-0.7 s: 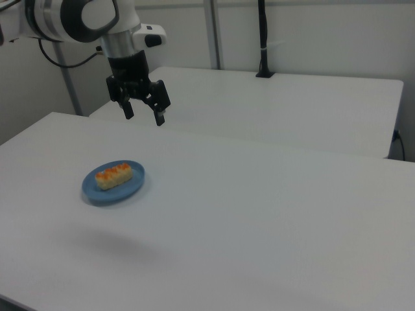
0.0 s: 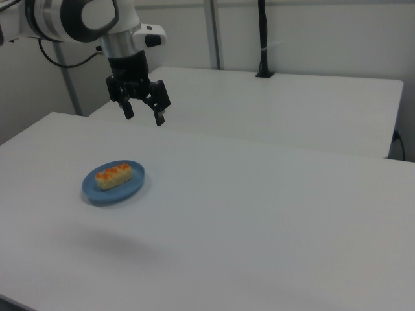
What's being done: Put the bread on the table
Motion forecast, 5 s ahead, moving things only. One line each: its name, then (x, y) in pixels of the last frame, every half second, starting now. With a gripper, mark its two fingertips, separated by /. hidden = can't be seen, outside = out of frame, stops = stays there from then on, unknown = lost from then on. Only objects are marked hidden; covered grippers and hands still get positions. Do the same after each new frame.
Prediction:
bread roll: (114, 176) (114, 176) (114, 176) (114, 174) (115, 171) (115, 168) (151, 171) (188, 176) (195, 186) (199, 192) (199, 192)
gripper: (161, 124)/(133, 118) (152, 129)/(123, 124) (137, 147)/(115, 138) (122, 174)/(104, 164) (119, 182)/(106, 170) (118, 177)/(111, 172) (146, 167)/(135, 166) (196, 182)/(183, 181) (205, 201)/(193, 199) (215, 191)/(189, 188) (195, 152)/(168, 146)

